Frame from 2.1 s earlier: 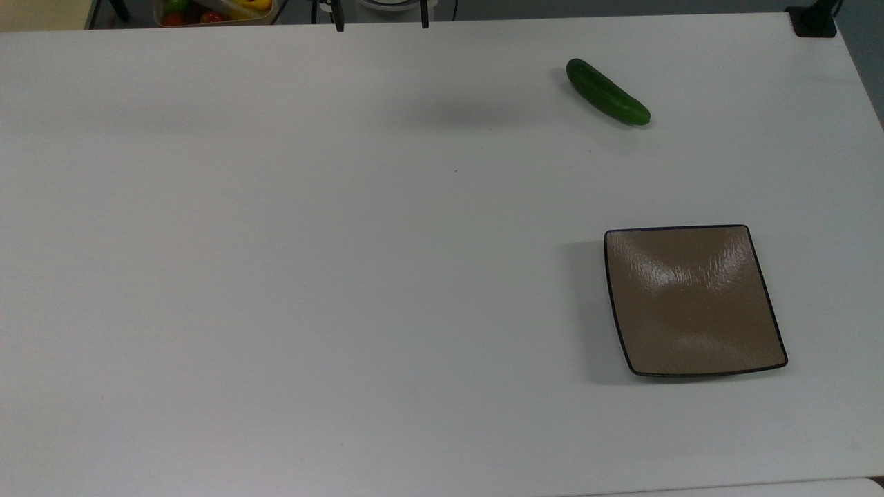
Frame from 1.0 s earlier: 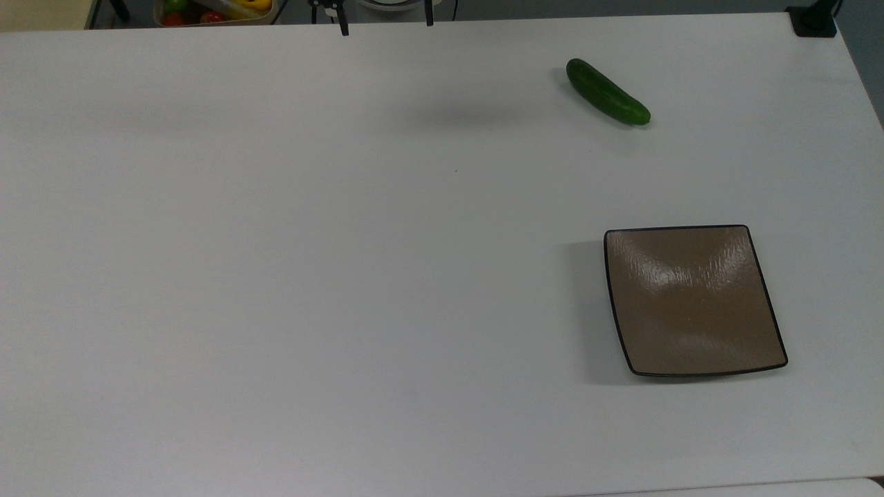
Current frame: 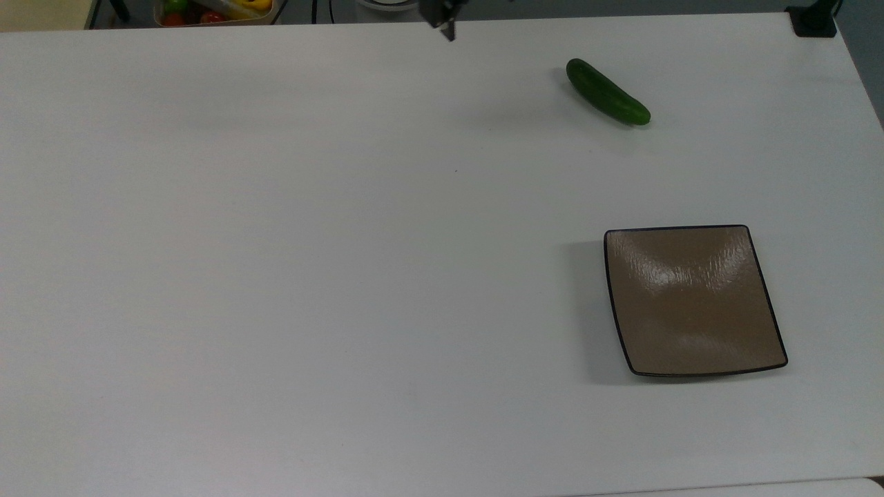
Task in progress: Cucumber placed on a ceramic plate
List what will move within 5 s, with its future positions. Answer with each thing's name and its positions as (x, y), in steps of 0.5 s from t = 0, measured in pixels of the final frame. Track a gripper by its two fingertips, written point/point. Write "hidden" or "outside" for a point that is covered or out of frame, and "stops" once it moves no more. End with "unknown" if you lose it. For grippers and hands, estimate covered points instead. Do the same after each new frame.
black two-finger gripper: (452, 40)/(511, 0) (531, 23)/(585, 0) (583, 38)/(631, 4) (590, 66)/(638, 34) (582, 93)/(629, 65) (579, 108)/(623, 80) (587, 106)/(616, 85) (591, 105)/(613, 86) (595, 104)/(619, 84) (591, 97)/(619, 78) (587, 106)/(618, 88)

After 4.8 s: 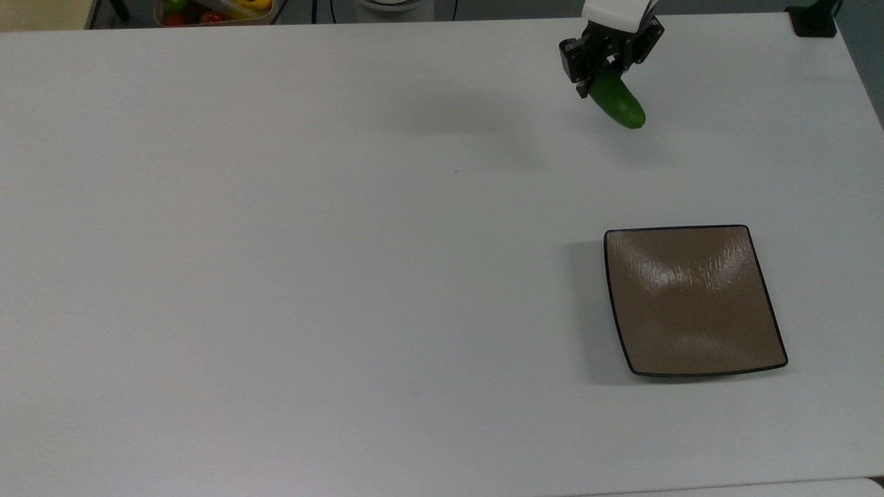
green cucumber: (608, 87) (625, 122) (671, 176) (692, 225) (691, 262) (691, 287) (692, 298) stops
black two-finger gripper: (583, 97)/(613, 79) (600, 128)/(632, 111) (646, 184)/(680, 166) (670, 238)/(704, 221) (671, 277)/(704, 262) (668, 291)/(710, 278) (660, 294)/(721, 279) (657, 285)/(734, 266) (622, 238)/(703, 224) (524, 138)/(606, 138) (431, 44)/(515, 54)

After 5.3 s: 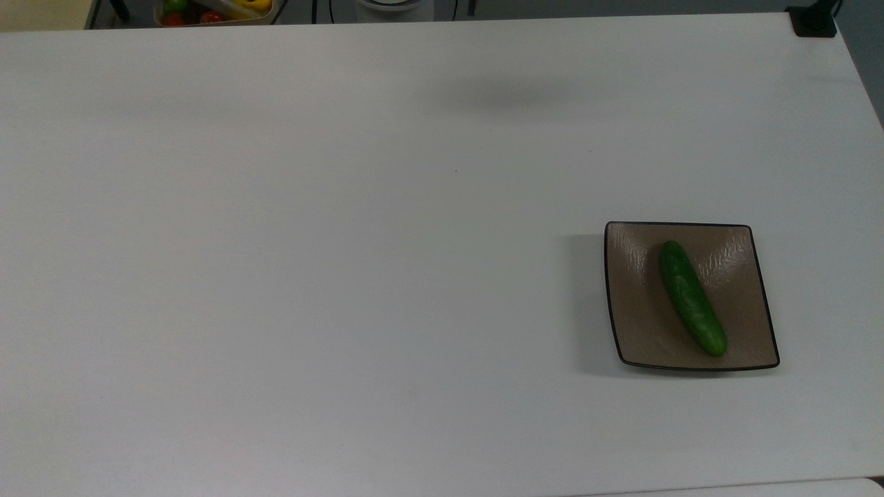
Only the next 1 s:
black two-finger gripper: (385, 3)/(471, 15) (362, 2)/(447, 10) (345, 26)/(430, 25)

